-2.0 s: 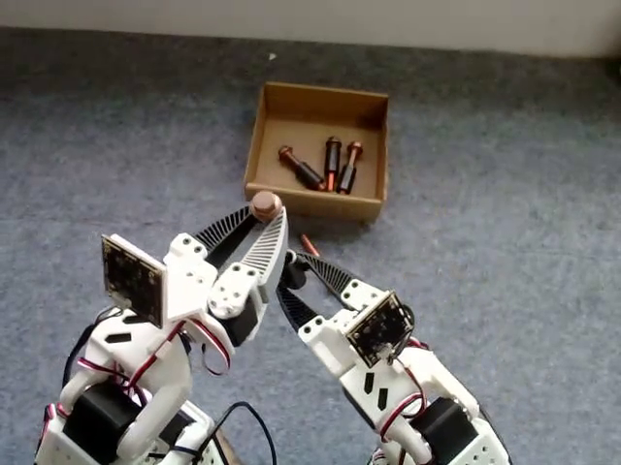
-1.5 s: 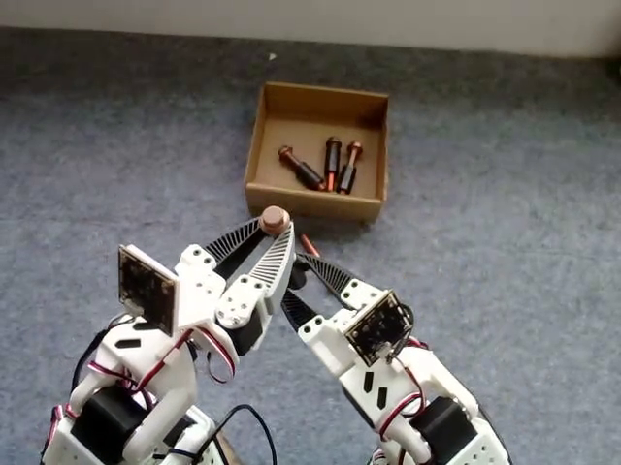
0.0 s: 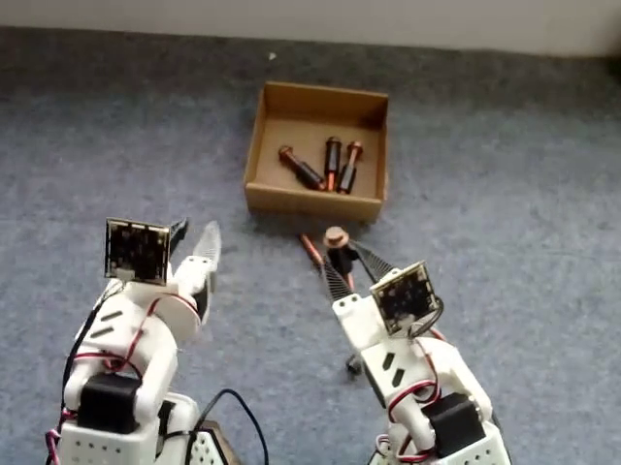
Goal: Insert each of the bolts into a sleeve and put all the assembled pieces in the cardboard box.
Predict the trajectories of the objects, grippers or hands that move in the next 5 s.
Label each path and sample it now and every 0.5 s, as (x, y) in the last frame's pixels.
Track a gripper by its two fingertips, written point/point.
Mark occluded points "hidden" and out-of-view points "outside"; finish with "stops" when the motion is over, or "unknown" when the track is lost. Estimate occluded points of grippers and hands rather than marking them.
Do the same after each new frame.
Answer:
copper bolt: (342, 258) (336, 217) (331, 176) (326, 136) (322, 154) (319, 173) (317, 180) stops
black sleeve: (341, 259) (335, 217) (330, 175) (325, 133) (319, 151) (314, 170) (311, 177) stops
assembled bolt and sleeve: (302, 169) (302, 169) (302, 169) (302, 169) (294, 175) (287, 181) stops
assembled bolt and sleeve: (332, 164) hidden hidden hidden hidden hidden hidden (354, 167) stops
assembled bolt and sleeve: (349, 169) hidden hidden hidden hidden hidden hidden (370, 171) stops
left gripper: (185, 220)/(214, 222) (178, 232)/(201, 234) (170, 245)/(188, 246) (162, 258)/(175, 258) stops
right gripper: (324, 258)/(349, 241) (321, 217)/(345, 204) (318, 177)/(340, 166) (314, 137)/(336, 129) (325, 157)/(349, 149) (335, 178)/(362, 170) (350, 215)/(379, 207) (364, 263)/(394, 256) (370, 312)/(402, 306) (367, 345)/(400, 341) (350, 355)/(382, 351)

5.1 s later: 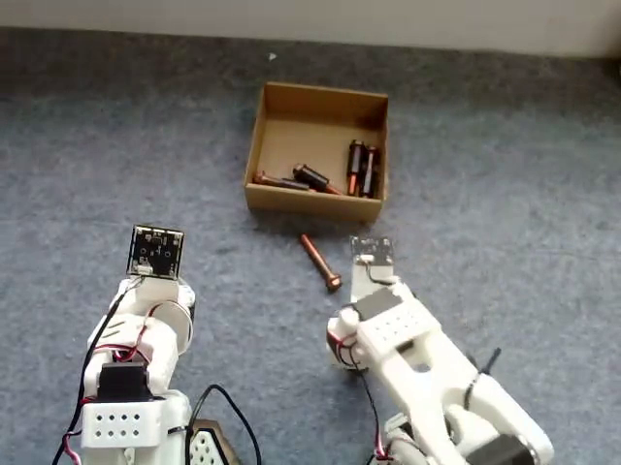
black sleeve: (362, 357) (360, 361) (362, 365) (350, 332) (338, 299) (318, 259) (314, 230) (327, 220) (383, 205) (477, 190) (505, 193)
left gripper: (162, 258)/(175, 258) (162, 258)/(175, 258) (162, 258)/(175, 258) (162, 258)/(175, 258) (162, 258)/(175, 258) (162, 257)/(174, 257) (163, 245)/(176, 245) (190, 222)/(203, 225) (246, 215)/(257, 222) (283, 217)/(289, 232) (308, 227)/(303, 245)
right gripper: (346, 357)/(378, 354) (346, 365)/(372, 360) (352, 369)/(373, 364) (338, 336)/(360, 330) (323, 303)/(348, 296) (302, 261)/(327, 250) (297, 231)/(321, 213) (309, 218)/(332, 202) (366, 198)/(391, 189) (461, 176)/(488, 177) (491, 177)/(517, 181)

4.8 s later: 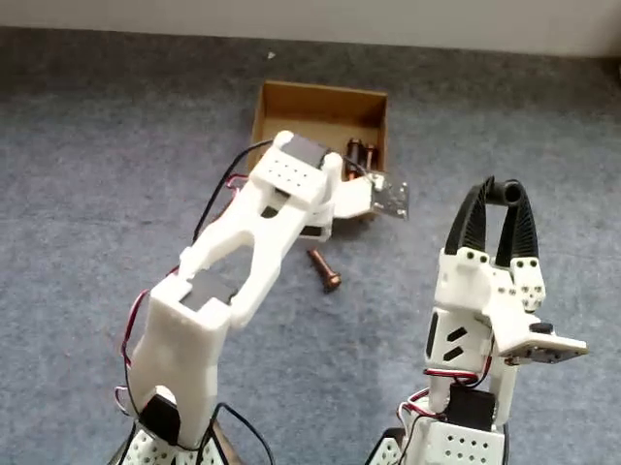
copper bolt: (320, 262) (320, 262) (320, 262) hidden hidden hidden hidden (251, 215) (271, 237) (280, 247) (276, 258)
black sleeve: (505, 193) (506, 193) (506, 193) (460, 198) (414, 203) (365, 214) (313, 257) (272, 292) hidden hidden hidden
left gripper: (298, 219)/(298, 237) (322, 238)/(311, 257) (331, 264)/(318, 278) (312, 231)/(309, 245) (293, 199)/(300, 212) (270, 174)/(285, 186) (253, 187)/(272, 195) (243, 201)/(266, 207) (264, 222)/(287, 232) (274, 232)/(296, 242) (268, 242)/(291, 254)
right gripper: (490, 177)/(516, 181) (492, 177)/(517, 181) (492, 177)/(517, 181) (446, 186)/(471, 186) (399, 195)/(425, 190) (347, 212)/(376, 201) (297, 257)/(320, 241) (257, 293)/(276, 273) (258, 293)/(278, 272) (259, 294)/(280, 271) (263, 290)/(284, 269)

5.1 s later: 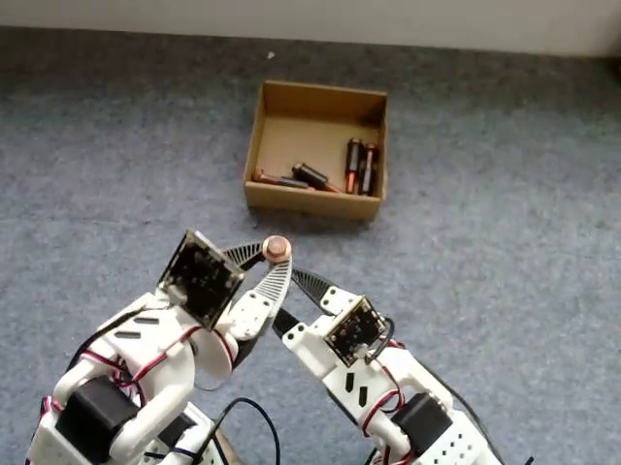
copper bolt: (276, 261) (273, 270) (280, 286) (296, 274) (309, 263) (317, 251) (326, 238) (332, 210) (338, 171) (335, 160) (327, 165)
black sleeve: hidden (278, 290) (278, 285) (294, 273) (308, 262) (317, 250) (326, 237) (332, 209) (338, 170) (335, 158) (327, 165)
left gripper: (267, 244)/(290, 257) (260, 256)/(284, 266) (264, 268)/(288, 283) (233, 260)/(265, 274) (206, 255)/(243, 267) (196, 261)/(223, 269) (186, 266)/(203, 270) (182, 268)/(195, 271) stops
right gripper: (264, 290)/(284, 268) (264, 291)/(284, 269) (268, 286)/(288, 264) (280, 272)/(303, 254) (292, 259)/(316, 245) (301, 248)/(326, 236) (310, 236)/(335, 227) (317, 207)/(342, 198) (324, 165)/(349, 158) (332, 145)/(357, 140) (339, 140)/(366, 136)

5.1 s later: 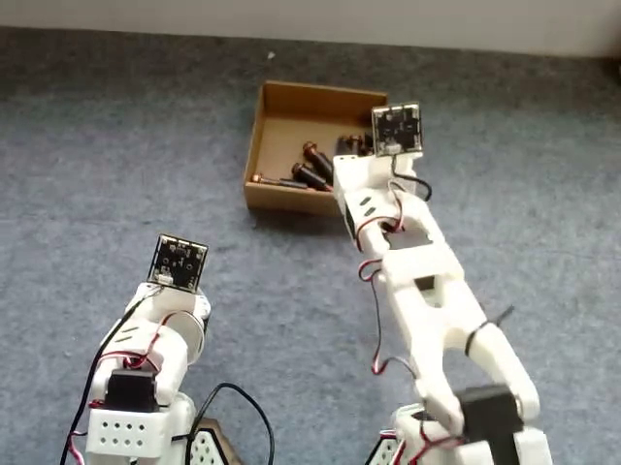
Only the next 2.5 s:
left gripper: (182, 268)/(195, 271) (182, 268)/(195, 271) (182, 268)/(195, 271) (181, 287)/(194, 289) (179, 305)/(192, 308) (179, 316)/(191, 319)
right gripper: (341, 139)/(368, 136) (352, 210)/(367, 205) (360, 264)/(370, 261) (364, 290)/(374, 287) (367, 316)/(379, 313) (370, 332)/(381, 329)

